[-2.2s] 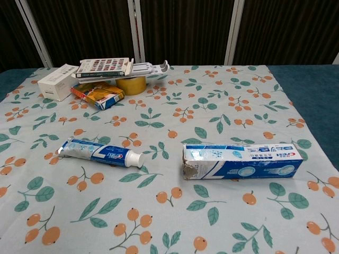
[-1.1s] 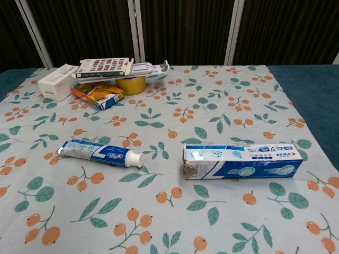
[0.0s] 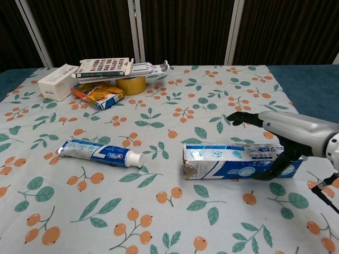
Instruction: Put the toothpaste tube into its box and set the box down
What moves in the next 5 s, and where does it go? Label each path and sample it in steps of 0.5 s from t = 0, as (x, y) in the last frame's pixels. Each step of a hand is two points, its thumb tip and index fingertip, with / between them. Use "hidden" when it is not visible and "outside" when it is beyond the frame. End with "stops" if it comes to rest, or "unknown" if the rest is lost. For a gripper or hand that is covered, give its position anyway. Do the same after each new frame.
blue and white toothpaste box: (242, 161) (242, 160) (243, 158) (279, 126) (298, 103) (301, 97) (302, 95) (305, 89) (307, 84) (306, 88) (304, 95)
toothpaste tube with white cap: (100, 153) (100, 153) (100, 153) (100, 153) (100, 153) (100, 153) (100, 153) (97, 145) (91, 87) (111, 41) (148, 28)
left robot hand: outside outside outside outside (25, 134)/(53, 102) (48, 146)/(68, 118) (75, 160)/(86, 139) (77, 149)/(74, 133) (71, 91)/(67, 72) (87, 42)/(87, 23) (121, 23)/(124, 6)
right robot hand: (252, 176)/(227, 119) (245, 173)/(228, 131) (242, 169)/(234, 139) (283, 142)/(275, 107) (301, 121)/(294, 85) (303, 115)/(297, 79) (304, 113)/(299, 76) (307, 107)/(303, 70) (310, 103)/(306, 65) (309, 107)/(305, 68) (307, 115)/(302, 75)

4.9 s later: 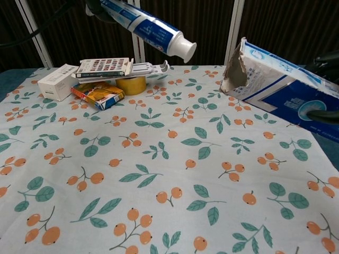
blue and white toothpaste box: (304, 95) (304, 97) (304, 97) (304, 97) (302, 73) (313, 35) (320, 28) (319, 28) hidden hidden hidden
toothpaste tube with white cap: (142, 25) (171, 32) (198, 42) (226, 55) (253, 36) hidden hidden hidden hidden hidden hidden
left robot hand: (115, 22)/(118, 4) (142, 26)/(145, 8) (167, 29)/(174, 10) (194, 33)/(206, 13) (223, 24)/(235, 4) outside outside outside outside outside outside
right robot hand: (307, 114)/(302, 75) (307, 116)/(302, 76) (308, 116)/(303, 77) (308, 116)/(304, 77) (305, 91)/(309, 56) (322, 40)/(324, 16) (330, 28)/(333, 7) (332, 26)/(334, 6) outside outside outside

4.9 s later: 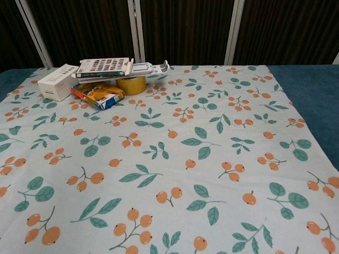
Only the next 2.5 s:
blue and white toothpaste box: hidden hidden hidden (327, 40) (290, 149) (268, 165)
right robot hand: outside outside outside outside (285, 154)/(283, 128) (266, 167)/(258, 129)

